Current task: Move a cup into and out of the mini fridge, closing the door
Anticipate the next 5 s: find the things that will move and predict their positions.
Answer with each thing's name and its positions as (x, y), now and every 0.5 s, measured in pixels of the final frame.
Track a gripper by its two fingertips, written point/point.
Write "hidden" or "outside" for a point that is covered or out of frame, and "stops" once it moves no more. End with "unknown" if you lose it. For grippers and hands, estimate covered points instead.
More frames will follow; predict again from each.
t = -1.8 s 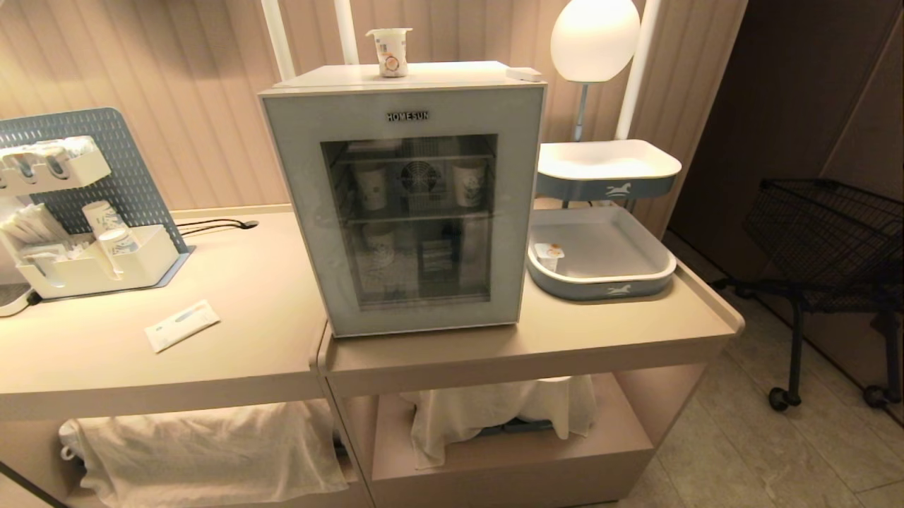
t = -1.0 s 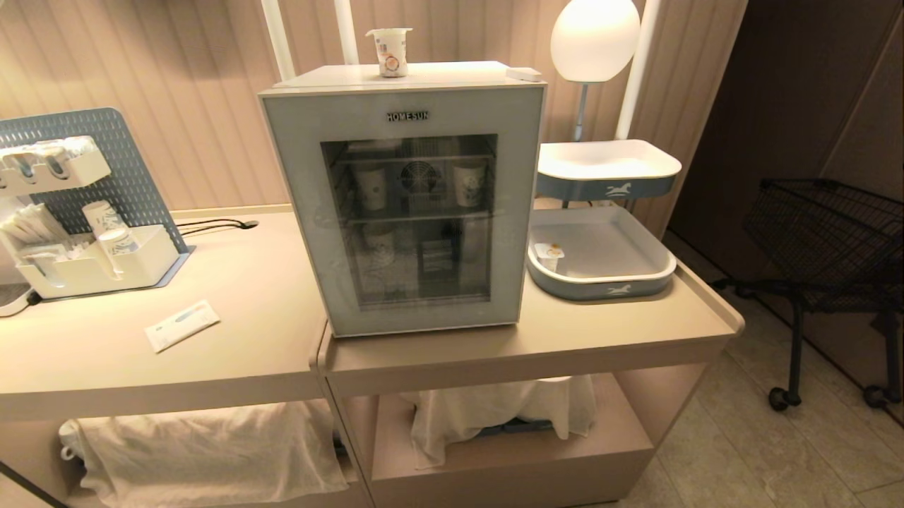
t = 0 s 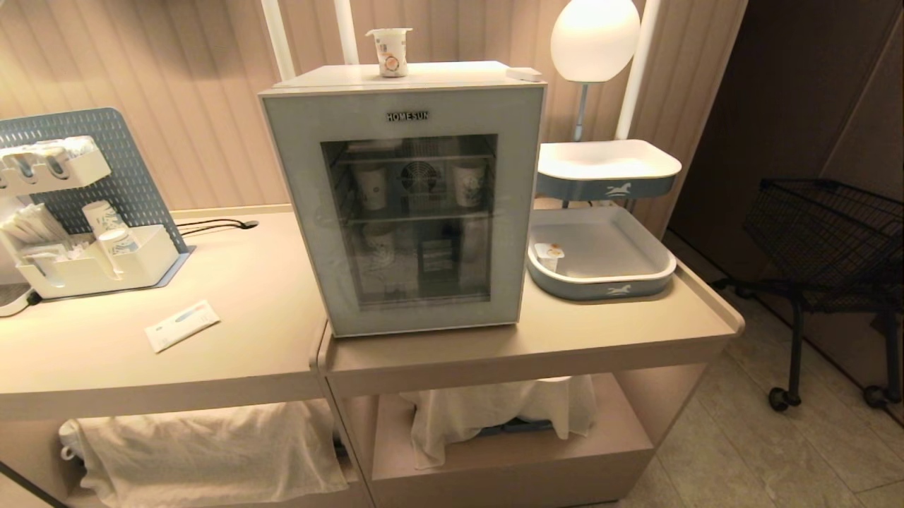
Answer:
mini fridge glass door: (415, 217) (412, 233) (408, 250) (407, 266) (449, 262) (474, 259) stops
robot's left gripper: outside outside outside outside outside outside outside outside outside outside (194, 186)/(195, 184)

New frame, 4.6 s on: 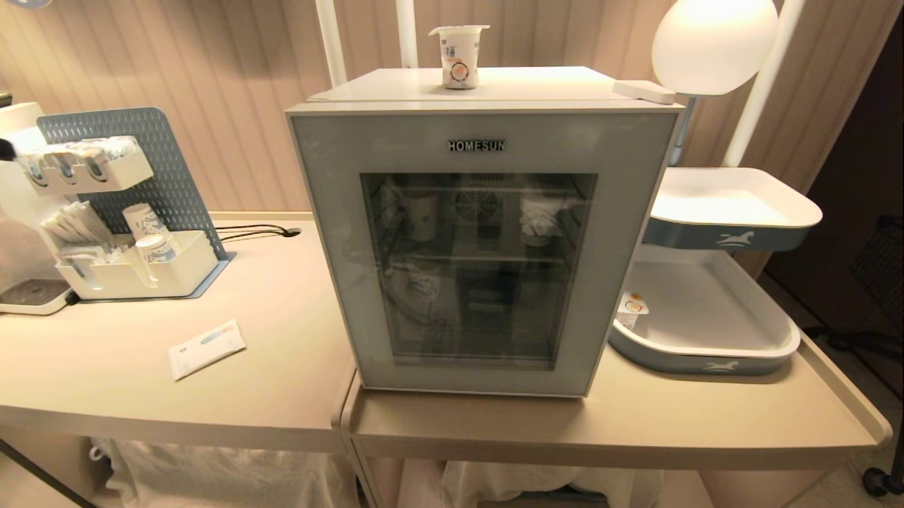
mini fridge glass door: (477, 258) (477, 258) (477, 258) (477, 258) (477, 258) (477, 258) (477, 258) (479, 259) (479, 264) (478, 278) (480, 294)
robot's left gripper: (13, 139)/(16, 138) (207, 197)/(207, 196) (257, 230)/(257, 230) (287, 248)/(286, 248) (304, 259)/(298, 259) (327, 262)/(320, 272) (335, 267)/(330, 295) (358, 273)/(353, 307) (358, 280)/(350, 317) (344, 298)/(327, 347) (303, 318)/(278, 380)

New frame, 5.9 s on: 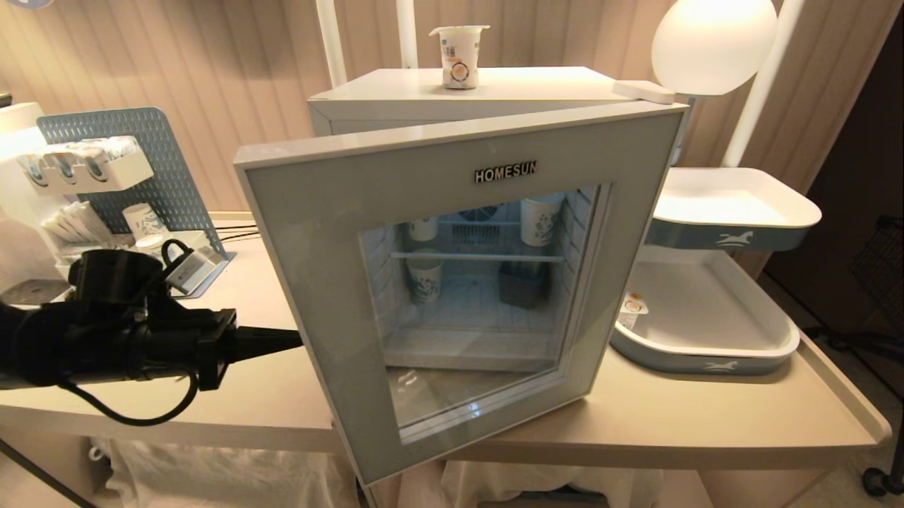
mini fridge glass door: (480, 294) (481, 295) (497, 323) (540, 352) (608, 372) (694, 371) (726, 359) (740, 352) (747, 347) stops
robot's left gripper: (303, 333)/(303, 334) (357, 330)/(357, 331) (386, 366)/(386, 368) (454, 424)/(454, 427) (542, 487)/(542, 491) outside outside outside outside outside (456, 380)/(457, 381)

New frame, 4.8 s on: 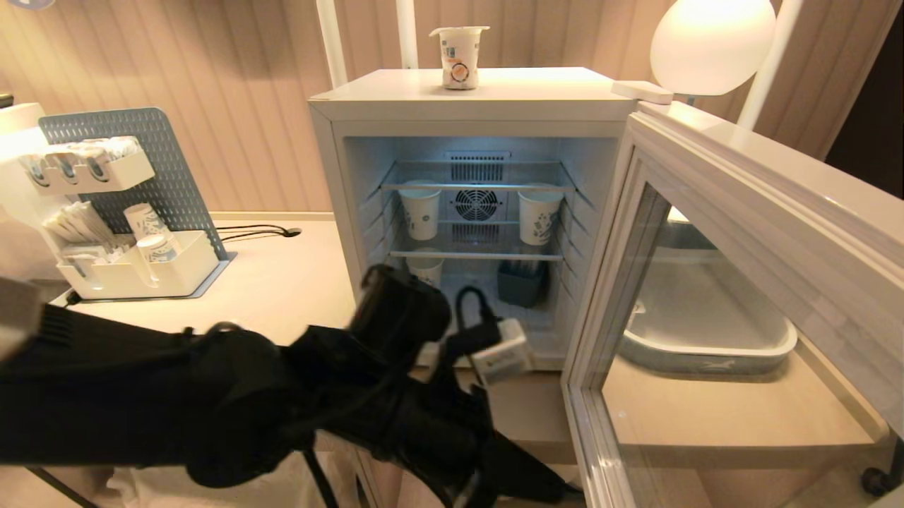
mini fridge glass door: (753, 344) (753, 344) (753, 344) (753, 344) (753, 344) (753, 344) (753, 344) (734, 335) (702, 313) (669, 285) (636, 257)
robot's left gripper: (561, 481)/(563, 484) (270, 275)/(272, 275) outside outside outside outside outside stops

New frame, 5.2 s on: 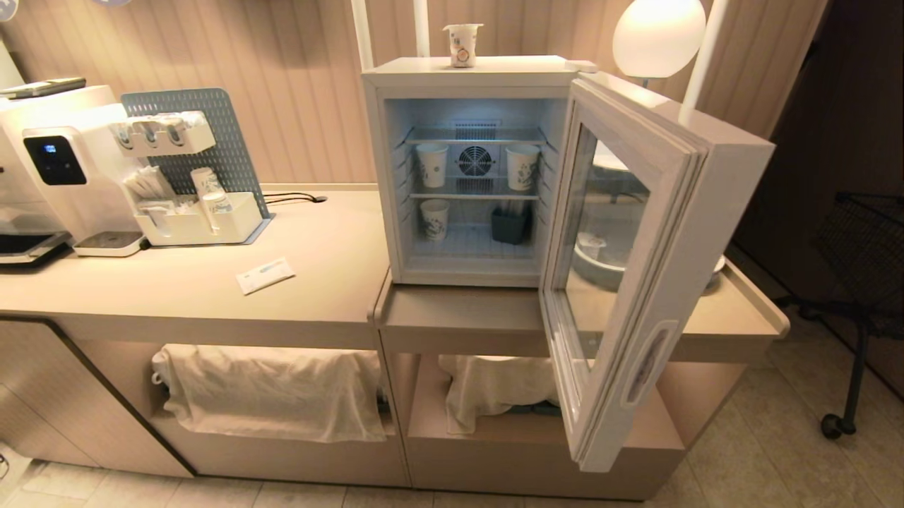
mini fridge glass door: (623, 246) (692, 246) (762, 246) (786, 244) (802, 243) (807, 243) (810, 242) (841, 243) (873, 254) (898, 297) (893, 353)

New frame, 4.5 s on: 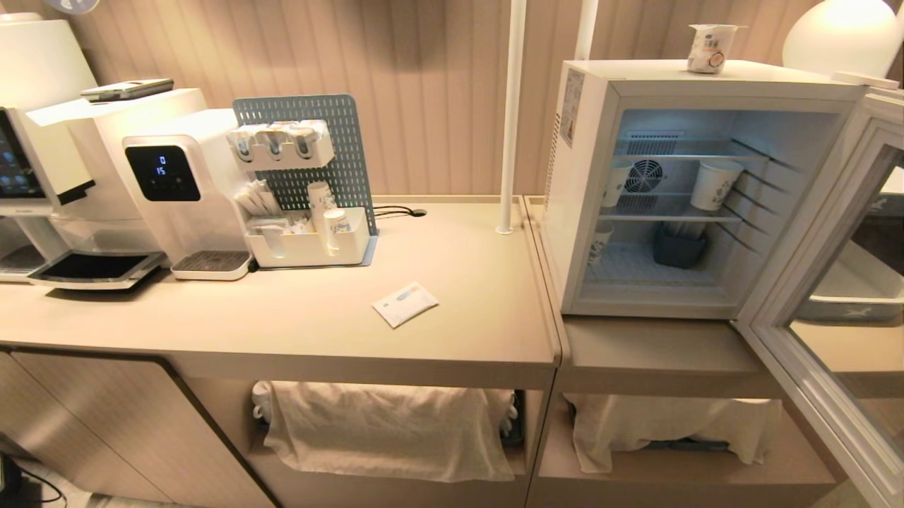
mini fridge glass door: (898, 294) (893, 349) (883, 404) (879, 426) stops
robot's right gripper: outside outside outside outside outside outside outside outside outside outside (875, 45)/outside

